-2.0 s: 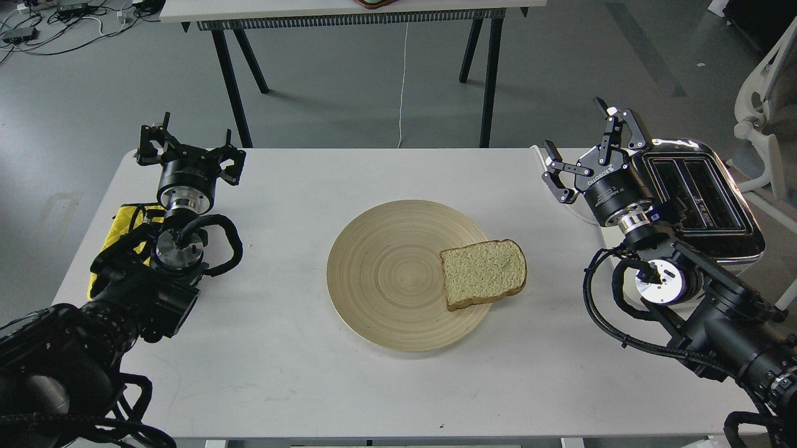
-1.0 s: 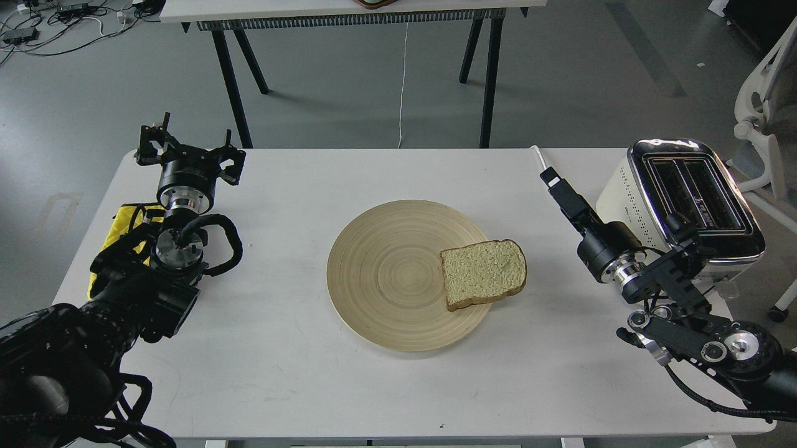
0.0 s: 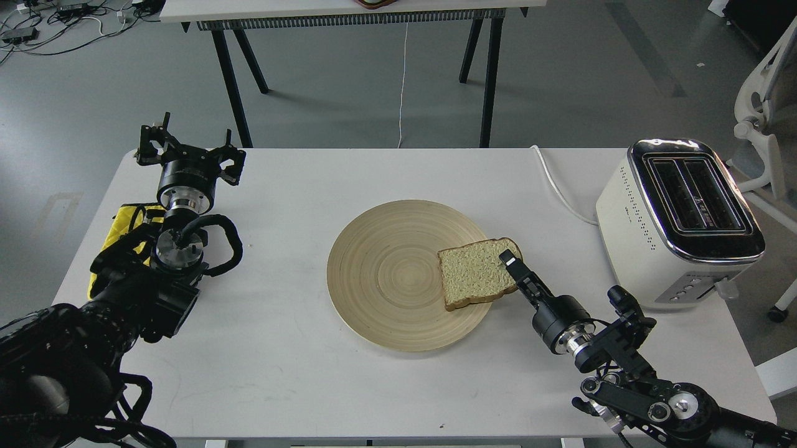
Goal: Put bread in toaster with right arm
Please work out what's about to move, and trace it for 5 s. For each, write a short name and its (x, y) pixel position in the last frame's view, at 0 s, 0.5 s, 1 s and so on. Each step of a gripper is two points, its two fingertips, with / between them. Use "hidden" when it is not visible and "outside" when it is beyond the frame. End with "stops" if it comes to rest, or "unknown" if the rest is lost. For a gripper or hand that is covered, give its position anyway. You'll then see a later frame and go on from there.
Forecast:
slice of bread: (481, 273) (532, 182) (760, 116) (737, 157) (712, 185) (685, 199) stops
robot's right gripper: (507, 257)/(507, 257) (562, 170)/(562, 170) outside (779, 151)/(779, 151) (747, 166)/(747, 166) (694, 154)/(726, 170) (698, 33)/(689, 77) (531, 138)/(504, 181) (558, 137)/(521, 177) (567, 90)/(529, 135) (682, 82)/(708, 105)

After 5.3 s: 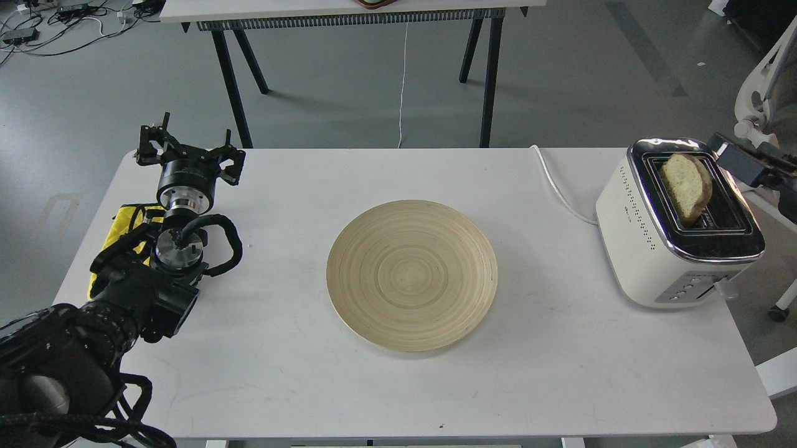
slice of bread: (685, 199) (683, 197) (681, 142) (582, 153) (502, 222) (485, 272) stops
robot's right gripper: (712, 143)/(755, 150) (669, 175)/(685, 178) (688, 154)/(689, 154) (615, 95)/(615, 96) (511, 233)/(511, 233) (508, 254)/(516, 268) (557, 239)/(570, 264) (594, 125)/(571, 168) (627, 109)/(583, 151) (612, 113)/(569, 155) (602, 105)/(557, 149)

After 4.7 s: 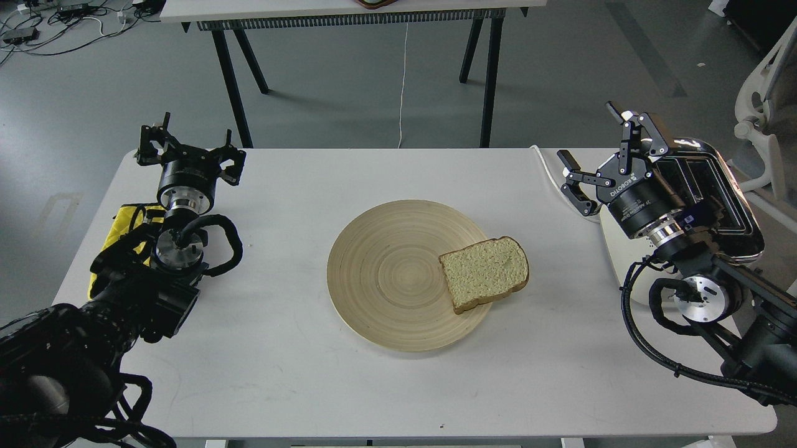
slice of bread: (483, 273) (483, 273) (483, 273) (483, 273) (483, 273) (521, 195) (650, 132) (750, 118) (761, 162) (772, 168) (738, 155)
robot's right gripper: (607, 105)/(563, 149) (601, 92)/(562, 139) (554, 195)/(572, 218) (515, 262)/(531, 275) (515, 263)/(515, 263) (560, 180)/(560, 180) (705, 111)/(705, 111) outside outside outside (783, 135)/(783, 135)

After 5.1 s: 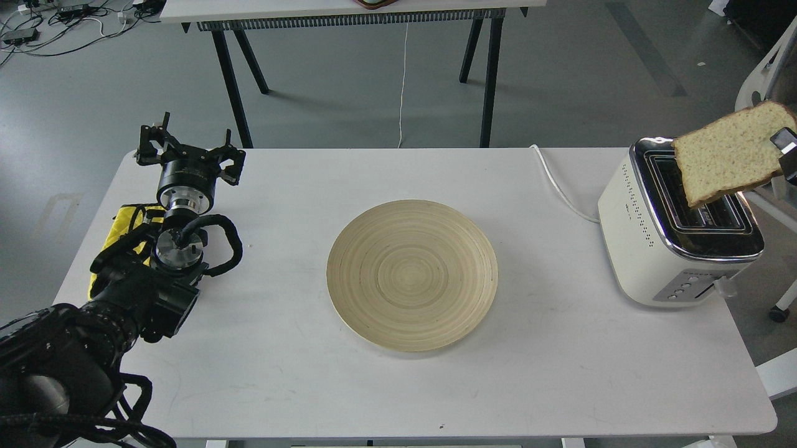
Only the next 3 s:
slice of bread: (733, 153) (722, 166) (711, 179) (687, 192) (684, 197) hidden (684, 197)
robot's right gripper: (781, 135)/(781, 135) (773, 142)/(773, 142) (744, 165)/(745, 166) (699, 168)/(737, 180) (696, 100)/(720, 121) (559, 97)/(545, 138) (556, 116)/(527, 157)

